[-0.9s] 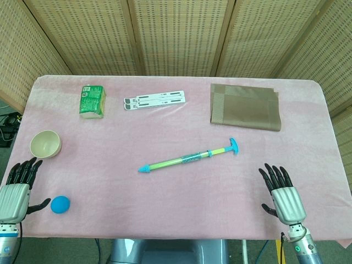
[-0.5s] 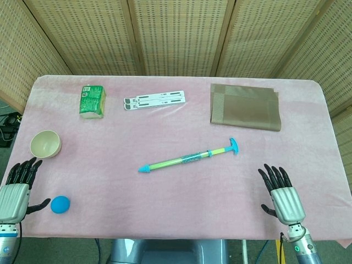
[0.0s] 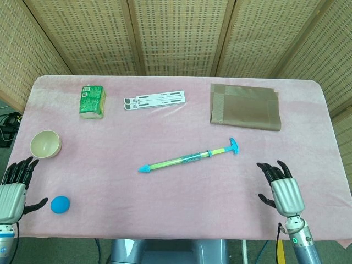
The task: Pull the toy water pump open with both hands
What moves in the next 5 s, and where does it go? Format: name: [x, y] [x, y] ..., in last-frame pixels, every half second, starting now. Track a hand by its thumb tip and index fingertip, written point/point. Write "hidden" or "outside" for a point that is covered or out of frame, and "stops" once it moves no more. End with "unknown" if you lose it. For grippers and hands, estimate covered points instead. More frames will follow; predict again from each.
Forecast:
blue and green toy water pump: [189, 158] [189, 158] [189, 158] [189, 158] [189, 158] [190, 160] [193, 159] [191, 162] [185, 165] [178, 167] [173, 169]
left robot hand: [47, 199]/[39, 160] [46, 197]/[35, 158] [45, 196]/[34, 158] [44, 196]/[33, 157] [44, 195]/[33, 157] [45, 196]/[35, 158] [48, 197]/[38, 158] [52, 185]/[46, 151] [73, 175]/[71, 152] [99, 172]/[101, 155] [113, 174]/[116, 157]
right robot hand: [259, 194]/[257, 163] [242, 166]/[238, 144] [232, 155]/[229, 138] [231, 155]/[228, 141] [229, 156]/[227, 145] [230, 157]/[228, 149] [234, 159]/[233, 152] [235, 163]/[234, 156] [230, 167]/[230, 159] [224, 170]/[223, 162] [221, 171]/[220, 164]

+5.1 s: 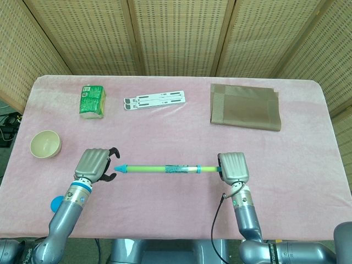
blue and green toy water pump: [172, 169] [172, 169] [173, 169] [174, 168] [174, 168] [172, 168] [168, 168] [168, 168] [170, 169] [175, 175] [177, 177]
left robot hand: [115, 174]/[119, 157] [122, 175]/[125, 161] [126, 175]/[129, 162] [129, 172]/[132, 162] [127, 172]/[129, 163] [112, 172]/[113, 163] [91, 175]/[91, 166] [86, 175]/[87, 166] [86, 176]/[88, 164] [83, 184]/[85, 155] [72, 188]/[71, 152]
right robot hand: [220, 172]/[219, 164] [220, 172]/[219, 164] [221, 172]/[220, 164] [222, 172]/[222, 164] [224, 172]/[224, 164] [233, 170]/[234, 163] [245, 169]/[246, 161] [249, 168]/[250, 160] [251, 169]/[252, 158] [256, 178]/[257, 152] [257, 183]/[257, 148]

